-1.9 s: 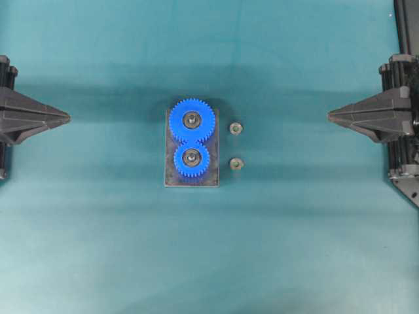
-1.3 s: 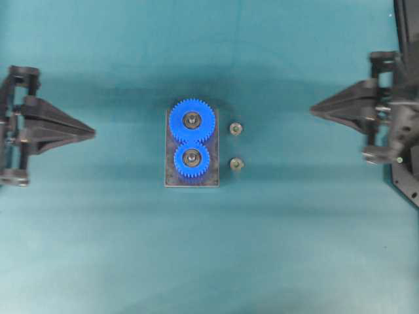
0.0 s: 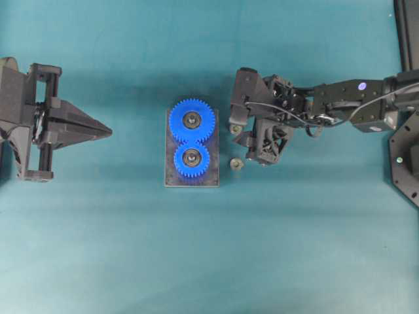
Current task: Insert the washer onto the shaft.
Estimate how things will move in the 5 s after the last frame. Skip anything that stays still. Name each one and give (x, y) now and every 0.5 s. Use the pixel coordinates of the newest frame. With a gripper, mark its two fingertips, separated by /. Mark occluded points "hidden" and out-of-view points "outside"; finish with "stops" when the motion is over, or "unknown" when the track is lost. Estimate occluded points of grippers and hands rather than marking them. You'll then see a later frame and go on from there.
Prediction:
small metal washer: (236, 128) (236, 128) (236, 128) (228, 120) (202, 115) (192, 119) stops
right gripper: (236, 122)/(232, 140) (234, 124)/(232, 141) (234, 125)/(234, 133) (227, 117)/(227, 124) (203, 111)/(202, 120) (193, 114)/(193, 124) (191, 114)/(192, 124) (190, 114)/(191, 125) (194, 118)/(194, 129) (213, 134)/(211, 148) (232, 151)/(228, 167)

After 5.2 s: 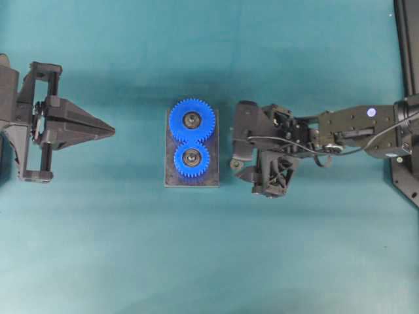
small metal washer: (236, 164) (236, 164) (236, 162) (236, 162) hidden hidden hidden hidden hidden (191, 157) (191, 157)
right gripper: (240, 158)/(234, 175) (238, 158)/(234, 176) (236, 158)/(235, 171) (232, 157)/(233, 166) (217, 156)/(217, 165) (201, 155)/(202, 163) (193, 154)/(193, 162) (191, 153)/(191, 162) (191, 153)/(191, 162) (192, 145)/(193, 160) (196, 135)/(198, 155)

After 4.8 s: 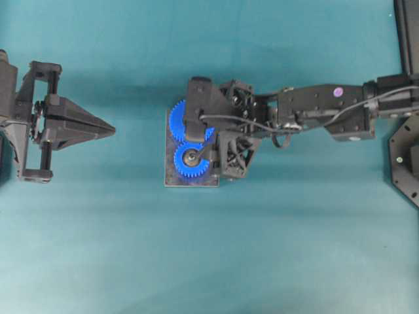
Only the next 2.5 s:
left gripper: (115, 129)/(115, 132) (107, 136)/(107, 139) (105, 139)/(105, 142) (102, 143)/(102, 145) stops
right gripper: (194, 139)/(195, 157) (200, 129)/(203, 150) (223, 123)/(221, 146) (246, 117)/(239, 141) (264, 114)/(254, 137) (264, 114)/(254, 137)

